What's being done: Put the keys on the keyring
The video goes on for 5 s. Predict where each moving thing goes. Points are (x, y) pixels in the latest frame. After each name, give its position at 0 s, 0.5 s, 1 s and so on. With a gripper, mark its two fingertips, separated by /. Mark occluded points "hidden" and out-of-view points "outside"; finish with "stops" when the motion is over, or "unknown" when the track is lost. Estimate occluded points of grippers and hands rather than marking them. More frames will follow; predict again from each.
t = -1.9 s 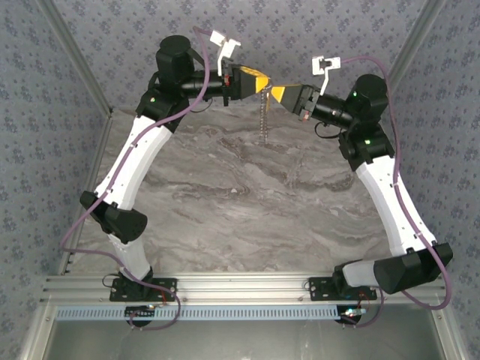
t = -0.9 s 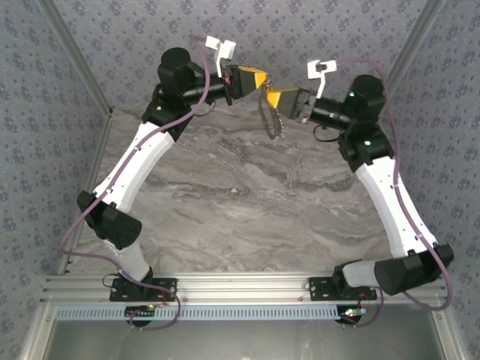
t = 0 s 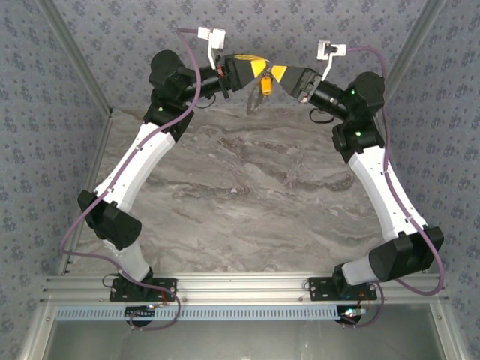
metal key holder with rings: (258, 90) (259, 96) (263, 100) (263, 112) (269, 116) (273, 114) (267, 116) (265, 117) (271, 114) (271, 108) (266, 105)
key with yellow tag: (266, 85) (265, 84) (267, 85) (274, 100) (276, 108) (275, 108) (272, 107) (273, 106) (276, 104) (276, 99) (274, 99)
robot's left gripper: (264, 62)/(264, 62) (264, 62)/(264, 62) (264, 62)/(264, 63) (260, 65)/(264, 74) (263, 79)/(264, 86) (266, 83)/(267, 91) (271, 86)/(272, 92) (272, 85)/(273, 89) (272, 86)/(272, 86) (272, 79)/(272, 79) (270, 75)/(270, 75)
robot's right gripper: (274, 68)/(276, 69) (270, 63)/(271, 62) (270, 63)/(270, 63) (277, 78)/(277, 78) (278, 88)/(278, 88) (277, 84)/(277, 84) (275, 84)/(275, 84) (274, 85)/(275, 85) (276, 84)/(278, 82) (285, 87)/(286, 86) (271, 94)/(272, 94)

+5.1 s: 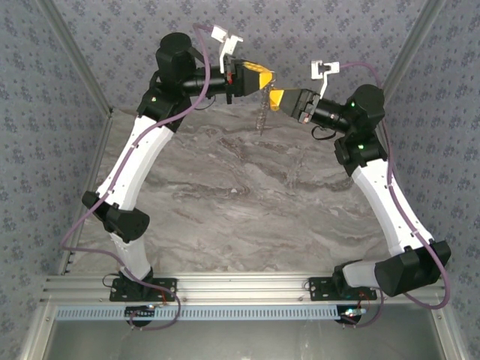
metal key holder with rings: (265, 105) (263, 102) (255, 92) (261, 92) (262, 90) (263, 89) (267, 91) (271, 95) (274, 101) (272, 108) (271, 108)
key with yellow tag: (274, 99) (268, 98) (262, 89) (266, 79) (267, 78) (268, 76) (271, 79) (275, 84) (279, 91) (277, 100) (276, 100)
robot's left gripper: (270, 75)/(270, 75) (266, 73)/(266, 73) (264, 67)/(264, 67) (259, 58)/(259, 58) (258, 51)/(258, 51) (262, 53)/(262, 53) (264, 55)/(264, 55) (264, 55)/(264, 56) (249, 52)/(253, 61) (259, 70)/(261, 77) (265, 76)/(266, 82)
robot's right gripper: (271, 94)/(271, 93) (265, 93)/(265, 93) (258, 86)/(258, 87) (289, 85)/(290, 86) (285, 58)/(286, 59) (272, 56)/(272, 56) (270, 55)/(270, 55) (271, 56)/(271, 56) (281, 71)/(282, 71) (281, 80)/(281, 80) (277, 80)/(278, 79)

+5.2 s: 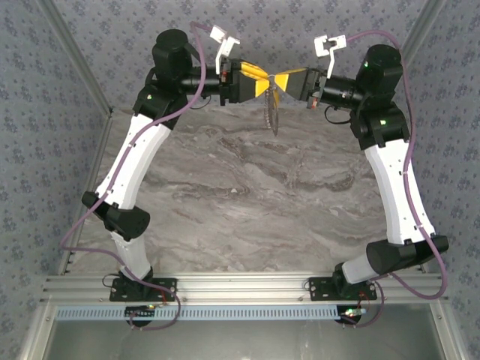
metal key holder with rings: (271, 108) (267, 110) (263, 112) (265, 103) (264, 98) (258, 96) (248, 97) (261, 91) (265, 85) (254, 87) (257, 82)
key with yellow tag: (275, 99) (273, 100) (270, 100) (272, 91) (273, 83) (272, 80) (263, 81) (266, 80) (269, 74) (266, 69) (265, 69)
robot's left gripper: (267, 78)/(268, 84) (269, 78)/(270, 83) (269, 79)/(269, 79) (270, 71)/(270, 71) (269, 61)/(269, 61) (269, 59)/(269, 59) (267, 57)/(267, 57) (267, 60)/(267, 60) (265, 53)/(265, 53) (259, 41)/(259, 41) (260, 43)/(260, 43)
robot's right gripper: (277, 79)/(277, 78) (274, 80)/(274, 79) (273, 80)/(273, 79) (287, 79)/(289, 79) (274, 80)/(273, 80) (272, 79)/(272, 79) (260, 81)/(260, 81) (263, 84)/(263, 84) (299, 69)/(300, 69) (283, 50)/(284, 51) (271, 46)/(272, 46)

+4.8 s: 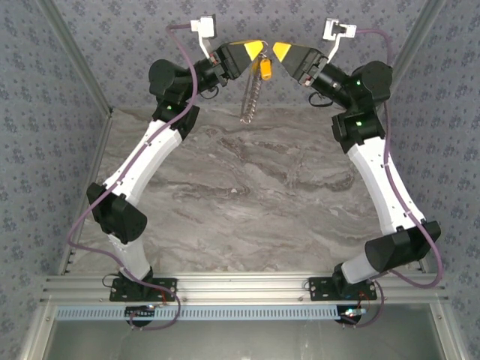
metal key holder with rings: (253, 88) (262, 78) (266, 81) (265, 94) (274, 107) (278, 117) (273, 120) (271, 119) (274, 116) (272, 103) (272, 93)
key with yellow tag: (265, 69) (265, 68) (269, 69) (273, 77) (279, 97) (282, 107) (281, 106) (280, 105) (282, 101) (280, 91) (280, 83)
robot's left gripper: (260, 44)/(260, 44) (260, 43)/(260, 43) (263, 45)/(263, 45) (265, 50)/(266, 53) (265, 70)/(268, 76) (266, 79)/(267, 85) (274, 84)/(274, 89) (276, 83)/(276, 86) (276, 81)/(276, 81) (276, 67)/(276, 67) (274, 60)/(274, 60)
robot's right gripper: (276, 46)/(276, 46) (269, 45)/(270, 45) (268, 43)/(268, 43) (275, 56)/(275, 56) (282, 82)/(282, 82) (282, 87)/(282, 87) (280, 84)/(280, 84) (279, 83)/(279, 82) (281, 80)/(285, 78) (296, 83)/(299, 82) (278, 87)/(280, 85)

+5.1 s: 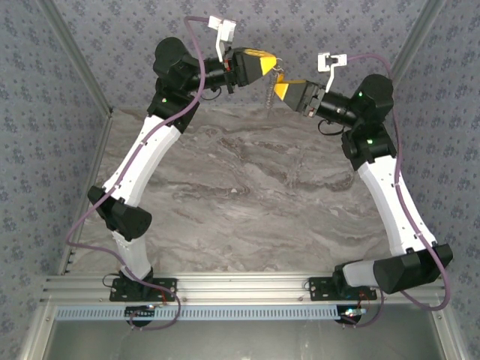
metal key holder with rings: (272, 91) (265, 94) (263, 91) (263, 90) (267, 95) (271, 99) (275, 101) (277, 100) (274, 98) (280, 109) (276, 130)
key with yellow tag: (280, 82) (282, 74) (274, 76) (272, 76) (278, 72) (283, 69) (291, 71) (292, 71) (288, 70) (288, 78) (283, 99)
robot's left gripper: (274, 60)/(274, 60) (273, 59)/(273, 59) (271, 55)/(271, 55) (270, 56)/(270, 56) (271, 62)/(271, 62) (273, 63)/(273, 63) (274, 66)/(274, 66) (275, 66)/(275, 66) (275, 66)/(275, 66) (271, 67)/(273, 71) (245, 66)/(251, 69)
robot's right gripper: (276, 87)/(278, 86) (277, 81)/(277, 81) (265, 87)/(265, 87) (276, 85)/(276, 85) (285, 85)/(285, 85) (278, 77)/(278, 77) (287, 81)/(287, 81) (288, 81)/(288, 81) (281, 80)/(282, 80) (284, 87)/(284, 87) (280, 107)/(280, 107)

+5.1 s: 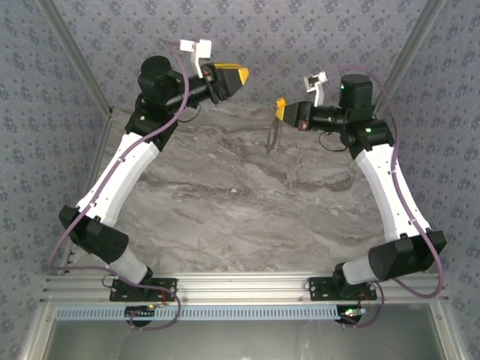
metal key holder with rings: (275, 134) (243, 140) (242, 158) (240, 171) (237, 177) (235, 181) (233, 185) stops
key with yellow tag: (281, 104) (253, 117) (237, 151) (233, 180) (229, 192) (224, 199) (219, 206) stops
robot's left gripper: (240, 68)/(247, 71) (229, 80)/(237, 82) (224, 87)/(232, 88) (220, 88)/(228, 88) (220, 87)/(229, 87) (214, 90)/(230, 91) (159, 113)/(189, 113) (129, 177)/(157, 172) (132, 179)/(157, 175) (136, 171)/(161, 169) (137, 171)/(162, 169)
robot's right gripper: (277, 113)/(278, 113) (249, 126)/(250, 126) (234, 154)/(235, 154) (234, 189)/(235, 189) (223, 205)/(229, 207) (240, 180)/(251, 184) (301, 137)/(321, 146) (327, 168)/(351, 176) (324, 171)/(349, 175) (319, 170)/(344, 172) (321, 169)/(346, 171)

